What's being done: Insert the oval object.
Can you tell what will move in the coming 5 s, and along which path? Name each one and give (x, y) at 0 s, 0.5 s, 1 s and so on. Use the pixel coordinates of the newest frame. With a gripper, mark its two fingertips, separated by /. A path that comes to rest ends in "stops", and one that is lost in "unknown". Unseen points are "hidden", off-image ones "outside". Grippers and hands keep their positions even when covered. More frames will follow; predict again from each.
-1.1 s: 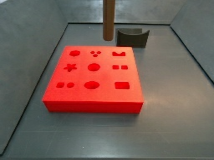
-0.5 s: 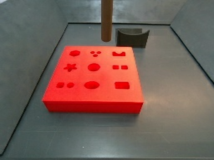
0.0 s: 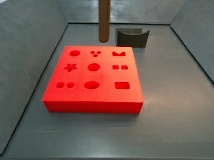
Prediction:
brown oval peg: (104, 20) (103, 20) (103, 20) (102, 23) (101, 26) (101, 29) (91, 33) (91, 39) (91, 50) (89, 53) (89, 58)
gripper: outside outside outside outside outside (97, 3)/outside (85, 12)/(90, 6) (87, 29)/(92, 22) (86, 42)/(91, 34) (83, 45)/(88, 37) (84, 49)/(89, 40)

